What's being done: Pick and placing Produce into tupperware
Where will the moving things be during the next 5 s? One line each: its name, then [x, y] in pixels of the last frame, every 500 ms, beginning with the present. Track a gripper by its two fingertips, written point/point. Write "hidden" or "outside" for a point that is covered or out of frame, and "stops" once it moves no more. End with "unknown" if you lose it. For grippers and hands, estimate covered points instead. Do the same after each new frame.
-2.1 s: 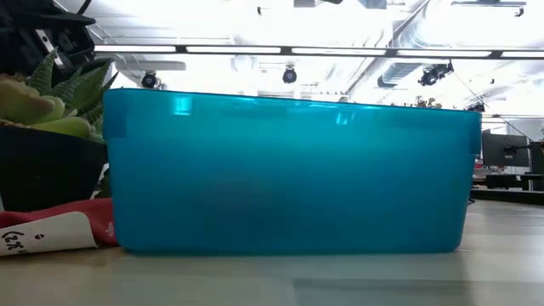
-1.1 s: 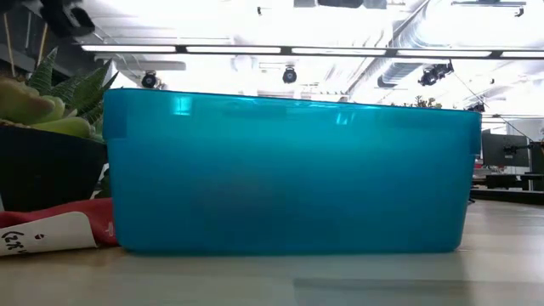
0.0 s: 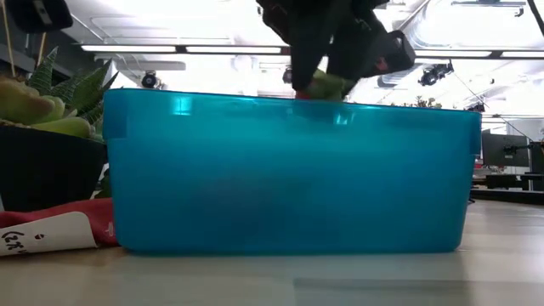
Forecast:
red toy strawberry: [320, 91] [342, 110] hidden hidden hidden hidden hidden hidden hidden hidden hidden
robot's right gripper: [303, 88]/[324, 106] [320, 111]/[344, 125] [314, 127]/[341, 142] [304, 122]/[338, 142] [166, 26]/[203, 68] outside outside outside outside [263, 7]/[263, 7] [263, 13]/[263, 13]

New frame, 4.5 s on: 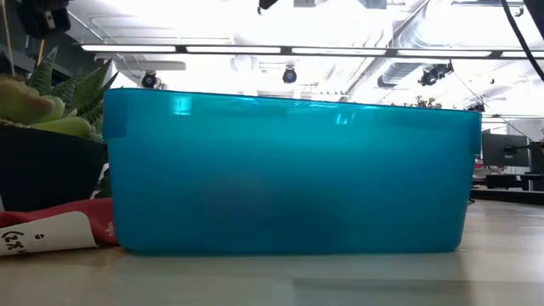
robot's left gripper: outside outside [149, 2]/outside [163, 40]/[168, 26] [170, 68]/[177, 57] [177, 88]/[183, 79] [190, 93]/[197, 88] [192, 111]/[198, 108] [188, 121]/[192, 121] [188, 121]/[188, 122] [193, 121]/[188, 122]
robot's right gripper: [263, 7]/[263, 7] [263, 13]/[263, 13] [278, 22]/[278, 22] [301, 43]/[301, 43] [299, 61]/[299, 61] [292, 54]/[292, 54] [293, 57]/[293, 57] stops

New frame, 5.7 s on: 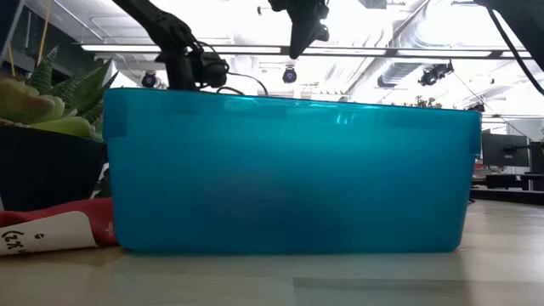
robot's left gripper: [196, 144]/[191, 144] [201, 154]/[196, 154] [199, 161]/[193, 163] [194, 163]/[191, 162] [197, 170]/[193, 170] [197, 171]/[192, 170] [195, 172]/[189, 170] [196, 172]/[189, 170] [194, 177]/[189, 175] [193, 182]/[188, 181] [192, 182]/[188, 181]

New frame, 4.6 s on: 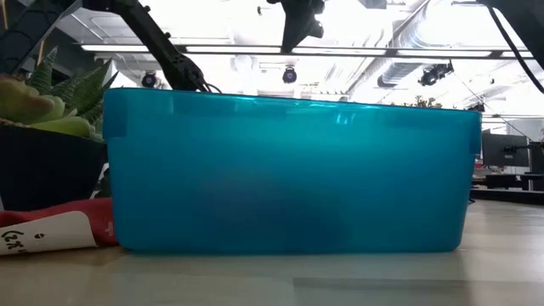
orange toy fruit: hidden hidden hidden hidden hidden hidden hidden hidden hidden [200, 84] [184, 57]
robot's left gripper: [193, 182]/[188, 181] [192, 182]/[188, 181] [192, 182]/[188, 181] [192, 182]/[188, 181] [192, 182]/[188, 181] [190, 180]/[187, 179] [194, 164]/[192, 163] [206, 136]/[204, 130] [212, 104]/[206, 94] [201, 85]/[191, 66] [186, 60]/[171, 31]
robot's right gripper: [285, 51]/[285, 51] [285, 51]/[285, 51] [285, 51]/[285, 51] [285, 51]/[285, 51] [285, 51]/[285, 51] [284, 51]/[284, 51] [283, 50]/[283, 50] [294, 11]/[294, 11] outside outside outside

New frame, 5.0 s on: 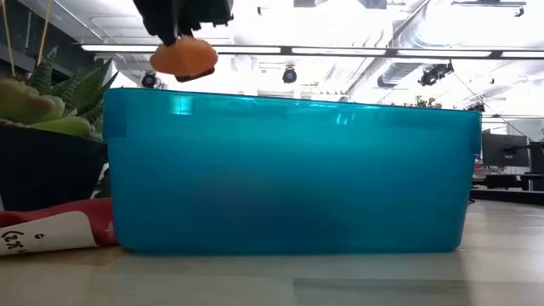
orange toy fruit: [184, 57] [193, 29] [201, 2] hidden [270, 14] [271, 42] [269, 84] [258, 102] [244, 128] [235, 148] [237, 170]
robot's left gripper: [186, 60]/[171, 31] [181, 26]/outside [209, 1]/outside outside [266, 2]/outside [264, 58]/[264, 22] [262, 94]/[261, 56] [248, 104]/[245, 69] [241, 125]/[234, 89] [236, 130]/[227, 96] [237, 132]/[227, 93]

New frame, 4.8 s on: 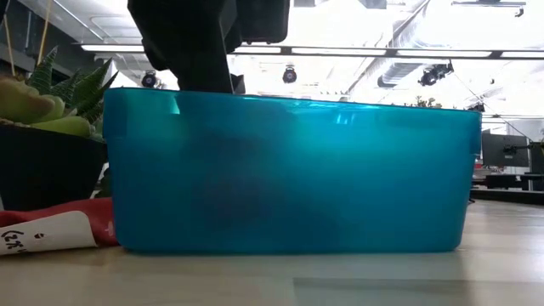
orange toy fruit: [234, 150] [243, 201] [248, 211] stops
robot's left gripper: [236, 130]/[228, 96] [237, 132]/[227, 91] [235, 127]/[227, 95] [231, 83]/[226, 56] [271, 14]/outside outside outside outside [131, 7]/outside stops
robot's right gripper: outside outside outside outside outside outside outside outside [303, 50]/[304, 50] [340, 86]/[355, 94] [365, 132]/[382, 135]

